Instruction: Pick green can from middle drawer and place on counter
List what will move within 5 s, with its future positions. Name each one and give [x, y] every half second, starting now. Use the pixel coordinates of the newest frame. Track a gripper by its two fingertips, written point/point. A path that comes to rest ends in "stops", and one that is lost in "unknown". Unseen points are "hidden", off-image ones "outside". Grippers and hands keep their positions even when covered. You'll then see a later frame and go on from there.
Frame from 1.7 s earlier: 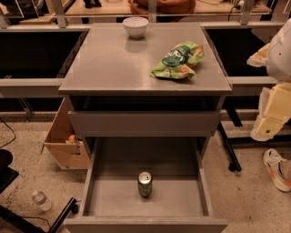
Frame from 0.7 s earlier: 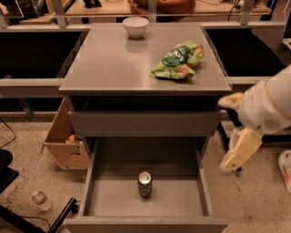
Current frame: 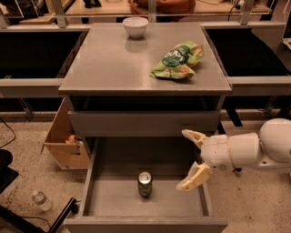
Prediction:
robot gripper: [177, 188]/[183, 132] [172, 180]/[183, 127] [166, 173]/[183, 122] [157, 185]/[172, 137] [152, 191]/[164, 146] [149, 195]/[159, 151] [146, 199]/[155, 157] [142, 201]/[151, 161] [139, 196]/[145, 166] [137, 190]/[140, 171] [137, 189]/[140, 171]

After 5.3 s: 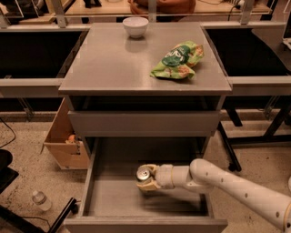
green can: [144, 180] [144, 163] [147, 133] [148, 117] [148, 101] [145, 79] [135, 46] [132, 36] [132, 42] [131, 46] [131, 46]
robot gripper: [137, 185]/[140, 167] [136, 165]/[139, 147] [137, 135]/[141, 116] [137, 118]/[143, 99] [138, 101]/[144, 82] [134, 78]/[141, 59] [123, 42]/[132, 24] [120, 31]/[130, 18] [120, 36]/[130, 25] [120, 40]/[129, 30] [120, 40]/[129, 30]

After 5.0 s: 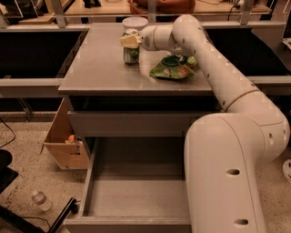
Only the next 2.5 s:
robot gripper: [120, 40]/[129, 30] [119, 40]/[130, 30] [116, 42]/[131, 28] [116, 43]/[135, 26] [125, 39]/[142, 21] [133, 36]/[149, 17]

